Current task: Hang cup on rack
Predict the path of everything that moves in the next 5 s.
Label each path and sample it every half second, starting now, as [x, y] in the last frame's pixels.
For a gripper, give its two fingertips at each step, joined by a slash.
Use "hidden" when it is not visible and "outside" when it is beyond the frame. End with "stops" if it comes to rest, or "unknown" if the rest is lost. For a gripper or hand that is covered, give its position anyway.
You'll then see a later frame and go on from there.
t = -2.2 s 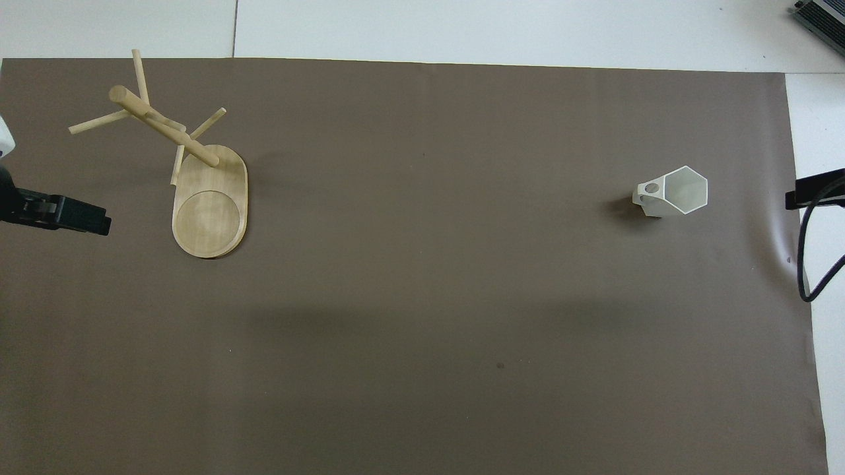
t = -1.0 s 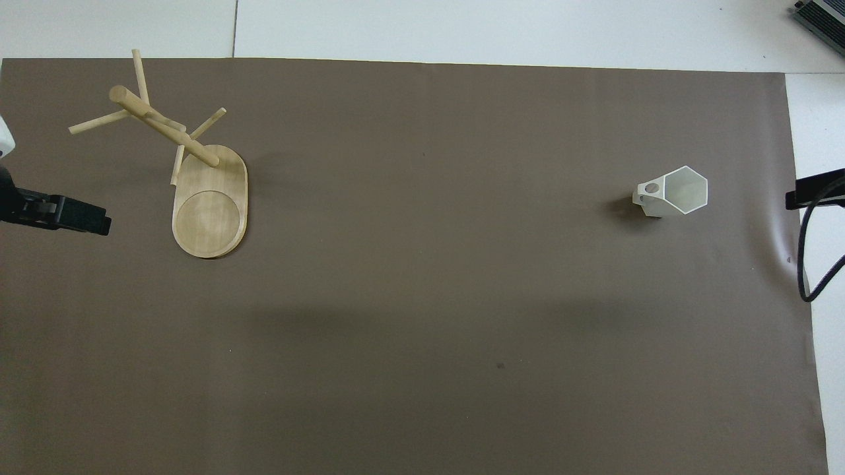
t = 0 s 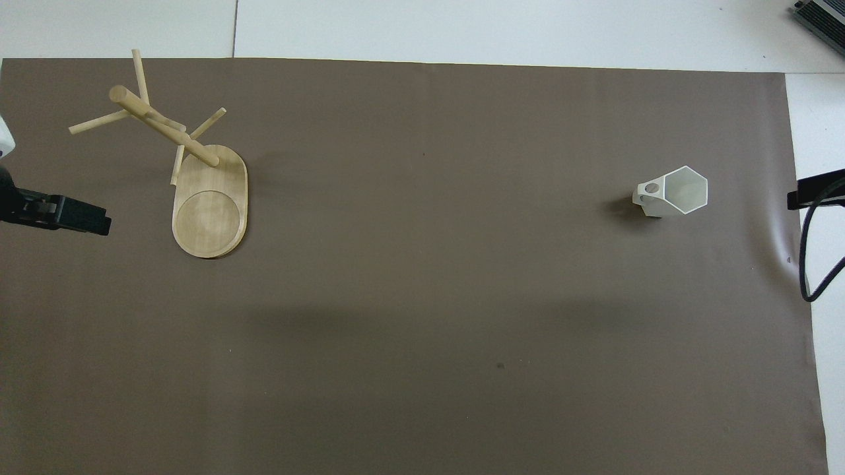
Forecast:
robot's right gripper: outside/[794, 201] outside/[794, 201] outside/[794, 201] outside/[794, 193] [826, 191]/[760, 186] [788, 182]/[729, 179] [770, 176]/[713, 173] [749, 180]/[696, 178] [741, 181]/[689, 178] [730, 184]/[680, 182] [728, 185]/[679, 184]

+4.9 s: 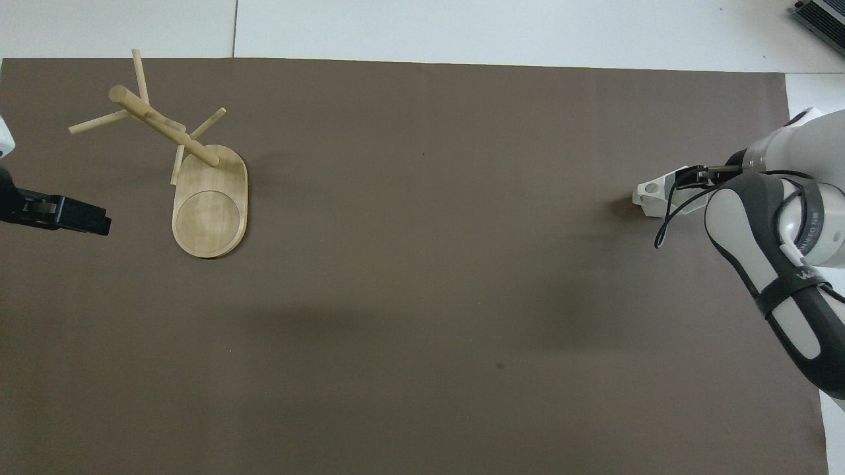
white hexagonal cup: [672, 193] [672, 193] [672, 193] [672, 193] [672, 193] [672, 192] [672, 191] [648, 187] [601, 168] [540, 160] [482, 162]
robot's left gripper: [99, 224]/[26, 214] [99, 224]/[26, 214] [99, 224]/[26, 214] [100, 224]/[26, 215] [104, 224]/[29, 221] [105, 223]/[30, 221] [106, 224]/[32, 222] [108, 226]/[33, 223] [107, 227]/[33, 225] [113, 234]/[38, 237] [149, 260]/[76, 284]
robot's right gripper: [728, 185]/[679, 184] [725, 184]/[680, 185] [717, 185]/[684, 186] [709, 185]/[690, 186] [702, 186]/[696, 186] [700, 184]/[698, 184] [700, 184]/[698, 184] [679, 179]/[677, 179] [634, 162]/[632, 162] [560, 150]/[558, 149] [517, 157]/[515, 156]

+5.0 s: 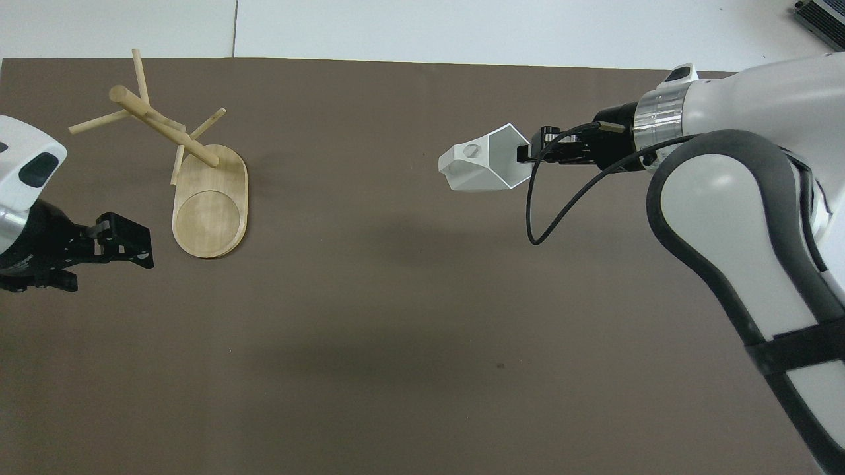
white hexagonal cup: [486, 160] [423, 190] [380, 186] [347, 190] [324, 203] [314, 210] [313, 212] stops
robot's left gripper: [145, 259]/[71, 282] [209, 257]/[159, 315] [206, 243]/[173, 315] [182, 204]/[180, 280] [200, 175]/[211, 244] [263, 189]/[271, 257] [280, 193]/[289, 259] [294, 196]/[303, 262] [296, 202]/[304, 251] stops
robot's right gripper: [520, 156]/[518, 155] [460, 183]/[458, 183] [420, 183]/[418, 182] [387, 187]/[385, 186] [364, 204]/[362, 204] [358, 209]/[356, 208] [357, 211]/[354, 210] [357, 211]/[354, 211] [357, 213]/[355, 212] [358, 213]/[354, 212] [367, 214]/[346, 208]

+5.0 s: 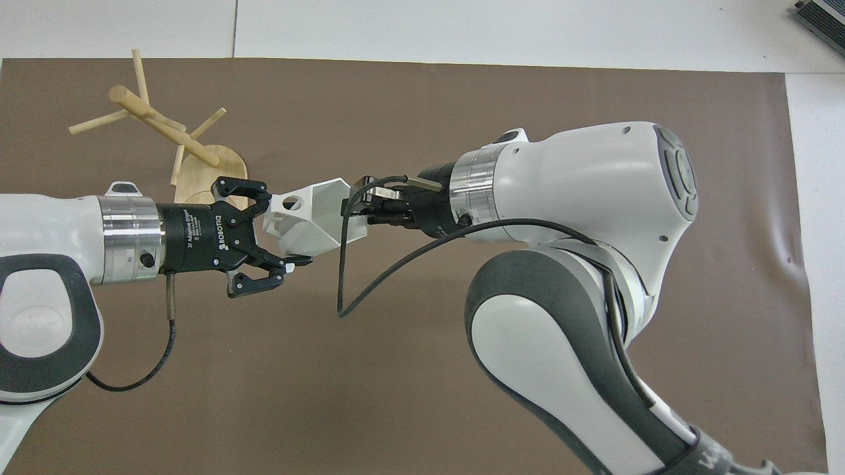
white hexagonal cup: [317, 218] [292, 218] [258, 191] [246, 171] [235, 154] [225, 141] [217, 130] [211, 125] [208, 124] [202, 122] [195, 120]
robot's left gripper: [297, 208]/[307, 255] [269, 216]/[284, 257] [232, 195]/[254, 232] [217, 179]/[245, 209] [212, 168]/[242, 194] [202, 157]/[235, 180] [194, 145]/[229, 166] [191, 143]/[227, 161] [188, 142]/[224, 159] [183, 140]/[220, 155] [178, 141]/[215, 154]
robot's right gripper: [367, 214]/[346, 208] [389, 218]/[335, 201] [396, 211]/[343, 193] [469, 177]/[420, 156] [600, 146]/[557, 127] [697, 151]/[646, 143] [803, 183]/[742, 178] outside/[790, 179] outside/[797, 178] [837, 193]/[765, 187] outside/[771, 193]

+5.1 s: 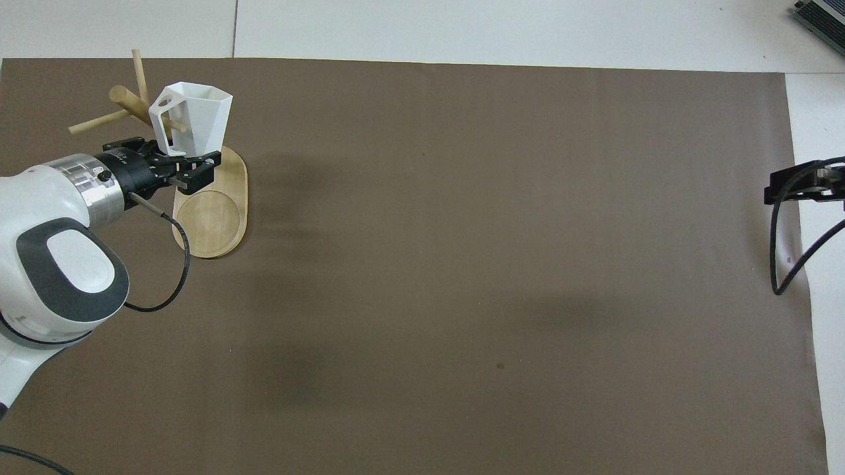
robot's left gripper: [177, 140]/[214, 154] [170, 139]/[207, 152] [168, 140]/[206, 152] [146, 140]/[195, 154] [145, 158]/[191, 179] [110, 167]/[156, 200] [81, 160]/[114, 216] [68, 145]/[50, 212] [72, 153]/[12, 190] [55, 196]/outside [63, 221]/outside
robot's right gripper: outside/[771, 196] outside/[776, 199] outside/[783, 199] outside/[799, 200] outside/[799, 201] outside/[792, 200] outside/[791, 200] outside/[783, 199] stops

